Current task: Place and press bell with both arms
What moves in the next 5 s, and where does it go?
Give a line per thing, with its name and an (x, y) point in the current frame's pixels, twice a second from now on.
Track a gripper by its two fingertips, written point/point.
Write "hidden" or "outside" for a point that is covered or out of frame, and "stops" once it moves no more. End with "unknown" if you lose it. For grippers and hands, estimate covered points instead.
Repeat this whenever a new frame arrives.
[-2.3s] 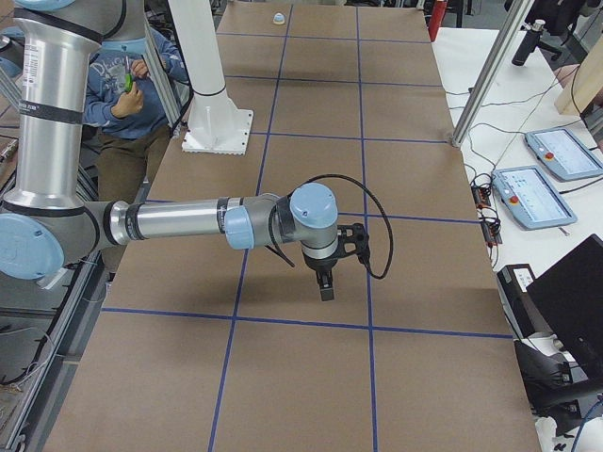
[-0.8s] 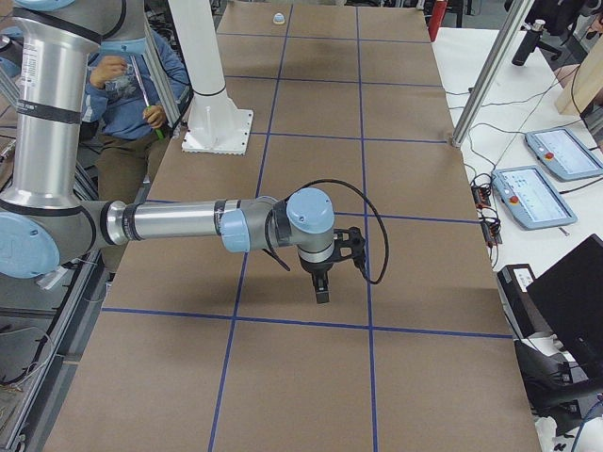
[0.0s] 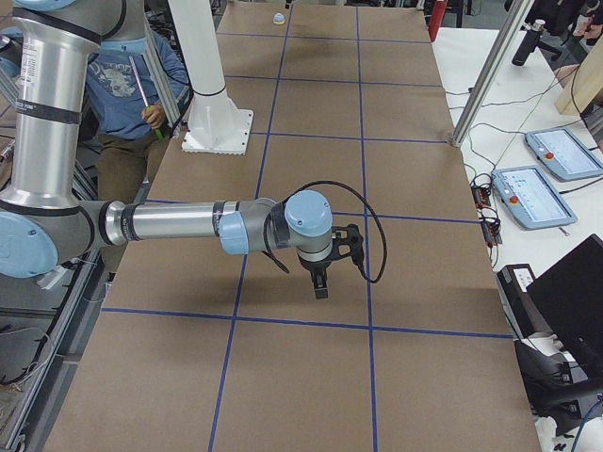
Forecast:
small blue and white bell: (279, 19) (279, 19) (279, 19) (279, 19) (279, 19) (279, 19) (279, 19) (279, 19) (279, 19) (281, 19) (297, 17)
robot's left gripper: (284, 1)/(284, 9) (276, 5)/(276, 14) (278, 8)/(276, 15) (278, 13)/(276, 19) (277, 14)/(275, 20) (276, 14)/(275, 21) (278, 15)/(276, 22) (277, 16)/(275, 22) (276, 17)/(275, 22) (278, 18)/(277, 22) (291, 17)/(289, 21)

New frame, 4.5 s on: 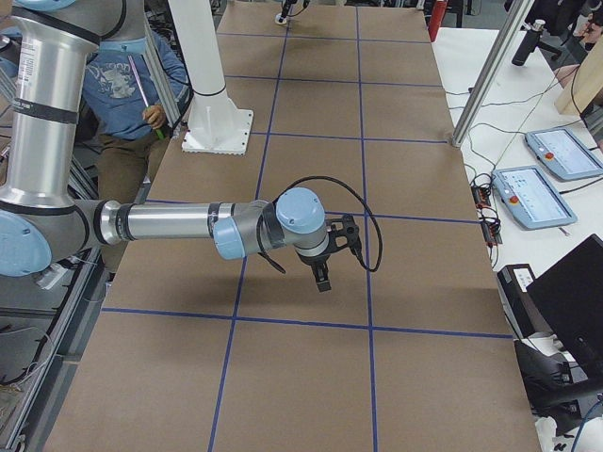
small blue and white bell: (281, 19) (297, 17) (316, 21) (334, 40) (334, 71) (334, 101) (334, 125) (332, 130) (331, 134) stops
robot's left gripper: (278, 18)/(277, 22) (290, 17)/(289, 21) (315, 17)/(313, 22) (334, 37)/(332, 43) (334, 74)/(332, 81) (334, 109)/(334, 117) (331, 123)/(332, 132) (328, 127)/(329, 137) (329, 127)/(329, 139) (334, 111)/(336, 123) (325, 73)/(325, 81)
robot's right gripper: (317, 251)/(325, 283) (316, 251)/(324, 283) (316, 252)/(324, 283) (316, 253)/(324, 284) (313, 254)/(322, 286) (305, 260)/(313, 291) (305, 260)/(311, 292) (305, 261)/(311, 293) (305, 260)/(312, 292) (320, 239)/(325, 270) (338, 190)/(339, 215)

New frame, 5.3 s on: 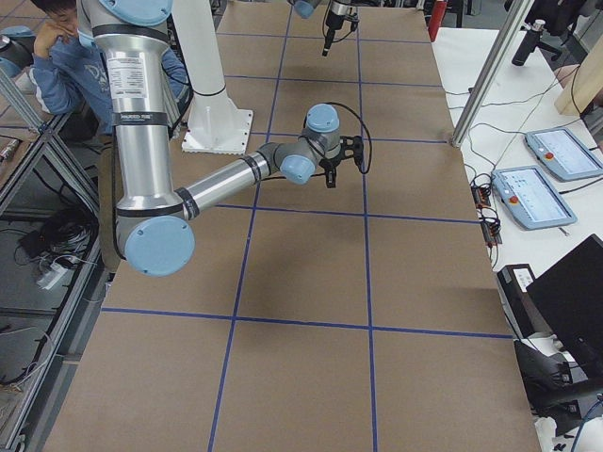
robot's left gripper: (323, 52)/(322, 59) (323, 34)/(320, 40) (323, 31)/(319, 37) (322, 30)/(319, 37) (322, 30)/(319, 37) (321, 29)/(318, 36) (321, 29)/(318, 36) (321, 29)/(318, 36) (321, 29)/(318, 36) (323, 27)/(320, 33) (326, 13)/(323, 20)
robot's right gripper: (333, 169)/(333, 188) (323, 142)/(323, 143) (326, 129)/(326, 129) (327, 128)/(327, 128) (327, 127)/(327, 127) (326, 128)/(326, 128) (328, 132)/(328, 132) (329, 127)/(329, 127) (329, 126)/(329, 126) (333, 150)/(333, 150) (335, 187)/(336, 196)

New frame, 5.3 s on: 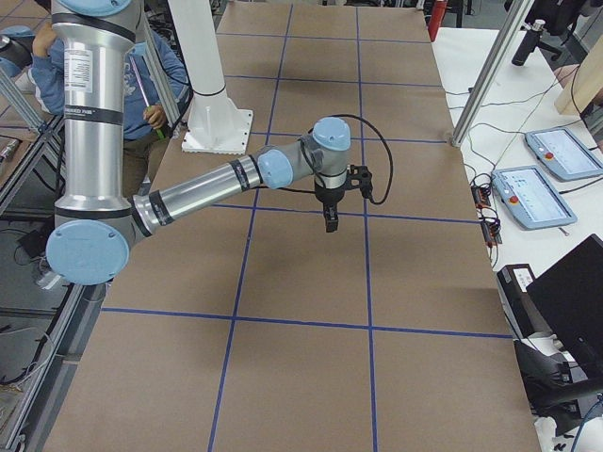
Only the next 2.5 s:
robot's left gripper: outside/(322, 6) outside stops
robot's right gripper: (327, 214)/(330, 232) (310, 245)/(314, 276) (304, 256)/(306, 288) stops

